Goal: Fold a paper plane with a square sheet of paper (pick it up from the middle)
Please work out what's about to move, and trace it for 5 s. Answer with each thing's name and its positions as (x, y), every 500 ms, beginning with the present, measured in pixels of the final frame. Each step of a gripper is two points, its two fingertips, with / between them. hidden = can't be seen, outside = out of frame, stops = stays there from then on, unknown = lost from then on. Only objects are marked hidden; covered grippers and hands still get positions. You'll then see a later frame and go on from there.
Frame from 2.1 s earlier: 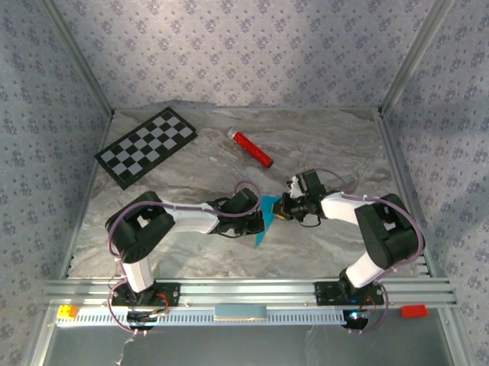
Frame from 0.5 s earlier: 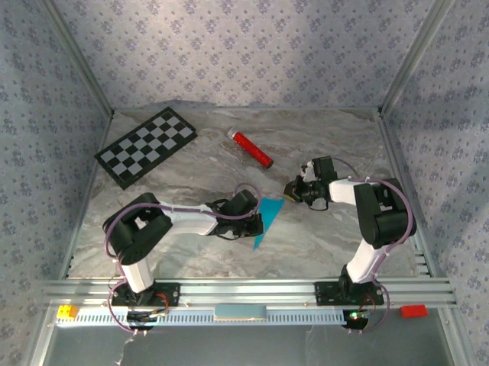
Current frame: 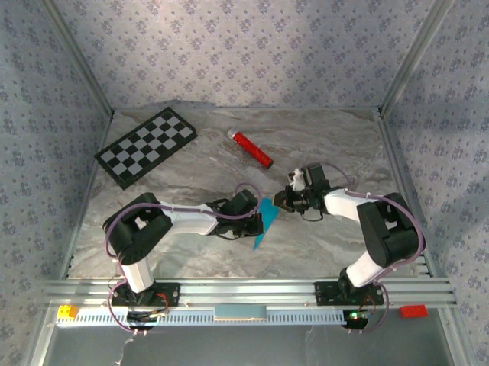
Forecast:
robot's left gripper: (260, 232)/(260, 232) (260, 232)/(260, 232) (260, 232)/(260, 232) (260, 232)/(260, 232) (260, 231)/(260, 231) (271, 225)/(271, 225) (266, 231)/(266, 231) (257, 245)/(257, 245) (261, 222)/(261, 222) (261, 226)/(261, 226) (261, 226)/(261, 226)
robot's right gripper: (273, 203)/(273, 203) (273, 209)/(273, 210) (274, 208)/(274, 208) (272, 210)/(273, 210) (273, 211)/(273, 211) (272, 211)/(273, 211) (272, 212)/(272, 212) (271, 212)/(272, 212) (272, 212)/(272, 212) (272, 211)/(272, 211) (266, 211)/(267, 211)

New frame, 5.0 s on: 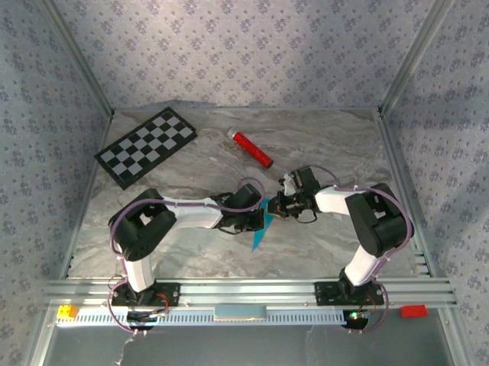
robot's left gripper: (261, 226)/(261, 226) (261, 226)/(261, 226) (263, 229)/(265, 229) (251, 219)/(258, 218) (252, 225)/(256, 225) (253, 227)/(258, 227) (257, 228)/(262, 227) (257, 230)/(262, 229) stops
robot's right gripper: (267, 211)/(267, 211) (281, 198)/(281, 198) (286, 193)/(287, 194) (286, 210)/(288, 211) (280, 217)/(282, 218) (278, 219)/(280, 220) (275, 220)/(276, 221) (274, 220)/(276, 221) (274, 219)/(275, 220) (275, 223)/(276, 224) (276, 224)/(276, 224)

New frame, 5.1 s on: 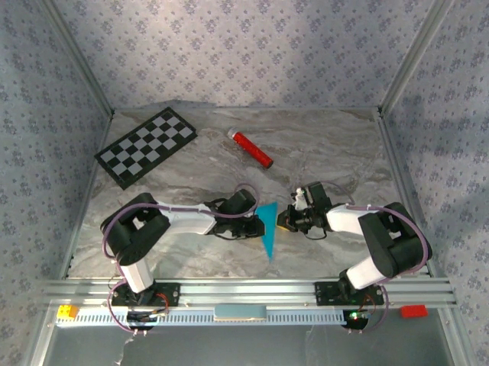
blue folded paper plane: (268, 223) (268, 224) (268, 225) (268, 225) (268, 226) (269, 227) (269, 227) (269, 227) (261, 226) (247, 223) (234, 221)
robot's left gripper: (259, 234)/(263, 233) (261, 234)/(265, 233) (262, 234)/(266, 233) (264, 233)/(268, 232) (263, 236)/(268, 234) (262, 236)/(267, 235) (264, 237)/(268, 236) (265, 237)/(269, 236) (270, 237)/(271, 236) (255, 226)/(255, 226) (233, 226)/(233, 226)
robot's right gripper: (276, 224)/(276, 224) (275, 226)/(275, 226) (277, 229)/(278, 229) (278, 230)/(279, 230) (277, 231)/(278, 231) (276, 233)/(277, 234) (276, 236)/(277, 236) (276, 238)/(277, 238) (276, 238)/(276, 238) (281, 231)/(282, 232) (281, 222)/(282, 223)

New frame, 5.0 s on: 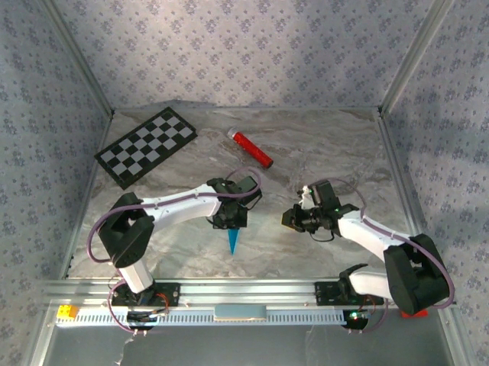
robot's left gripper: (233, 226)/(233, 226) (232, 228)/(232, 228) (232, 230)/(232, 230) (234, 229)/(236, 229) (234, 231)/(237, 231) (234, 232)/(237, 232) (233, 232)/(237, 233) (231, 232)/(238, 232) (232, 224)/(242, 224) stops

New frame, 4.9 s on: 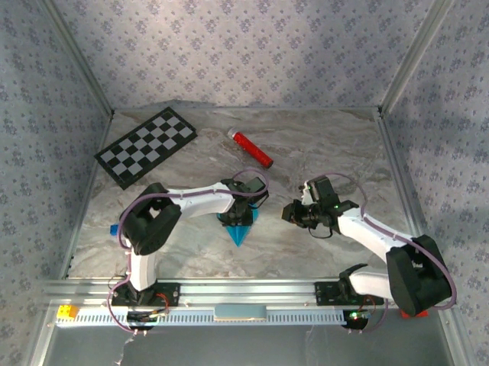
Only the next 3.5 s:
robot's left gripper: (231, 222)/(243, 222) (231, 218)/(244, 217) (171, 185)/(200, 178) (125, 184)/(153, 177) (130, 186)/(156, 181) (132, 180)/(158, 175) stops
robot's right gripper: (282, 216)/(286, 218) (287, 215)/(291, 217) (326, 182)/(352, 188) (336, 179)/(359, 183) (326, 176)/(352, 178) stops

